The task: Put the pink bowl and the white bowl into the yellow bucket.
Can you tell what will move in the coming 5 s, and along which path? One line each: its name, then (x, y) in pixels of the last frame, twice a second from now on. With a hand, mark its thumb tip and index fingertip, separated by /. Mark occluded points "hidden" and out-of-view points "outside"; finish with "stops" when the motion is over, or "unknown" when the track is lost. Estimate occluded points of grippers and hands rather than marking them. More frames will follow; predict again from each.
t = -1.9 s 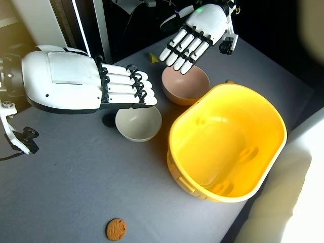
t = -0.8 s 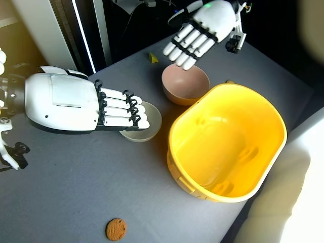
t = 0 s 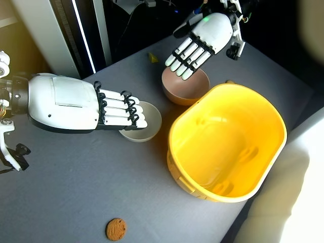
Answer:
white bowl: (139, 121) (139, 121) (139, 121) (139, 121) (139, 121) (140, 123) (141, 123) (141, 123) (136, 124) (130, 125) (132, 119)
left robot hand: (91, 91)/(139, 101) (96, 104)/(136, 104) (103, 110)/(138, 107) (110, 116)/(140, 109) (113, 119)/(139, 109) (121, 122)/(147, 109) (123, 124)/(149, 111) (122, 126)/(142, 115) (118, 130)/(135, 121) (113, 132)/(129, 123) (113, 128)/(131, 117)
right robot hand: (174, 35)/(167, 65) (186, 52)/(171, 76) (190, 57)/(171, 79) (193, 61)/(171, 81) (195, 63)/(172, 82) (196, 64)/(172, 83) (197, 65)/(172, 83) (198, 67)/(174, 84) (199, 68)/(179, 80) (199, 67)/(183, 74) (201, 65)/(185, 70)

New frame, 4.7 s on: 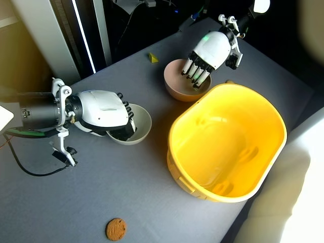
pink bowl: (188, 80) (188, 79) (188, 76) (194, 67) (202, 59) (212, 56) (230, 58) (245, 82) (241, 105) (241, 108) (242, 110)
white bowl: (129, 124) (135, 116) (143, 108) (151, 105) (157, 104) (165, 97) (186, 102) (190, 104) (194, 114) (201, 141) (207, 154)
left robot hand: (110, 132)/(127, 123) (114, 125)/(133, 113) (119, 118)/(140, 104) (128, 115)/(148, 101) (133, 115)/(152, 101) (142, 109)/(160, 97) (159, 114)/(176, 102) (164, 117)/(180, 104) (165, 126)/(182, 114) (170, 151)/(191, 145) (175, 155)/(199, 152)
right robot hand: (199, 67)/(182, 74) (203, 64)/(188, 67) (207, 60)/(193, 60) (214, 50)/(200, 49) (223, 42)/(209, 41) (233, 38)/(217, 37) (246, 43)/(229, 41) (243, 70)/(233, 65) (255, 82)/(239, 82) (258, 84)/(242, 85) (255, 80)/(240, 83)

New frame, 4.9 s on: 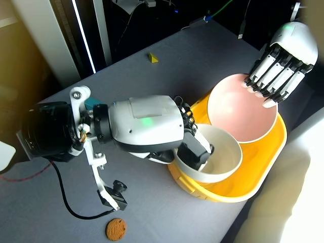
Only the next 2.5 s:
pink bowl: (242, 108) (239, 117) (235, 126) (232, 135) stops
white bowl: (208, 153) (205, 159) (203, 164) (200, 169) stops
left robot hand: (175, 159)/(198, 157) (176, 138)/(202, 130) (177, 117)/(206, 103) (178, 97)/(211, 76) (155, 84)/(183, 66) (147, 81)/(173, 63)
right robot hand: (260, 85)/(245, 85) (233, 62)/(221, 75) (206, 39)/(197, 66) (179, 17)/(174, 56) (161, 7)/(152, 44) (154, 9)/(144, 45)

